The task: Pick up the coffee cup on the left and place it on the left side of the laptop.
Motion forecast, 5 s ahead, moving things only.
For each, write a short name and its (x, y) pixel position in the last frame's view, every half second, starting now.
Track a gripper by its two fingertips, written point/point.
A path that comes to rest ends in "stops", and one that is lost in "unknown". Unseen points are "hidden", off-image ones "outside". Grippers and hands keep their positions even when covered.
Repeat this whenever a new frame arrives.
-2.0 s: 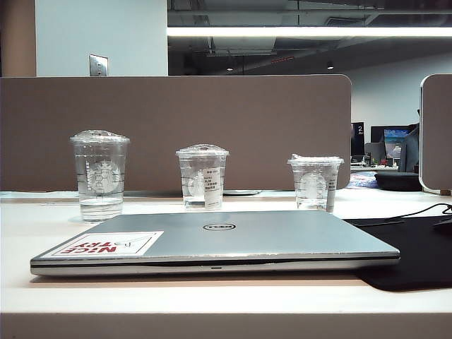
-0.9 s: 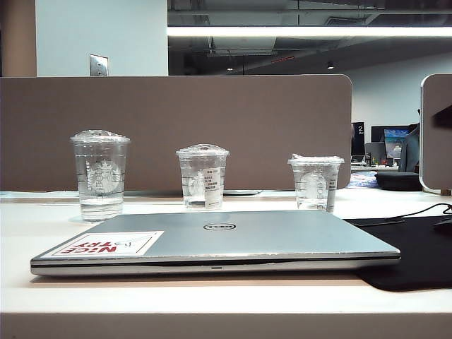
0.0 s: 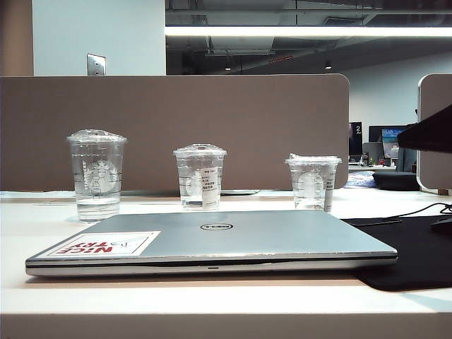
large clear plastic coffee cup: (100, 176) (100, 176) (100, 176) (100, 176) (100, 176) (101, 176) (101, 176) (102, 176) (102, 173) (89, 159) (67, 147)
robot's left gripper: outside outside/(45, 131) (54, 190)/(90, 196) (61, 202)/(96, 206) (70, 212)/(103, 216) (84, 207)/(115, 209) (90, 207)/(120, 209) (93, 207)/(115, 209) (95, 206)/(116, 206) (92, 201)/(112, 201) (61, 187)/(84, 188)

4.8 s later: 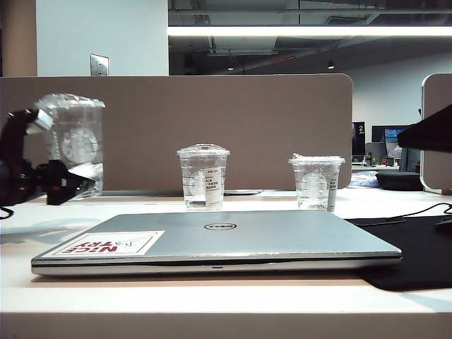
large clear plastic coffee cup: (74, 146) (56, 150) (39, 154) (36, 164) (37, 172) (38, 180) (42, 184) stops
robot's left gripper: (72, 183)/(94, 184) (43, 190)/(68, 192) (25, 201)/(52, 203) (21, 209)/(48, 211) (19, 224)/(46, 227) (21, 233)/(48, 235) (14, 236)/(52, 241) (2, 220)/(38, 218) (3, 193)/(40, 184) (10, 190)/(12, 190) outside
robot's right gripper: (404, 141)/(404, 141) (395, 136)/(395, 136) (395, 136)/(395, 136) (395, 137)/(395, 137) (387, 135)/(387, 135) (387, 135)/(387, 135) (387, 135)/(387, 135) (387, 134)/(387, 134) (388, 131)/(388, 131) stops

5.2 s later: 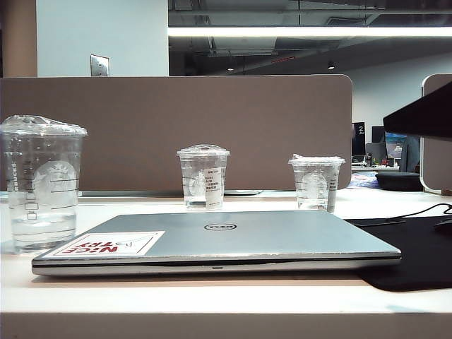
robot's right gripper: (389, 125)/(389, 125) (408, 116)/(408, 116) outside outside outside outside outside stops

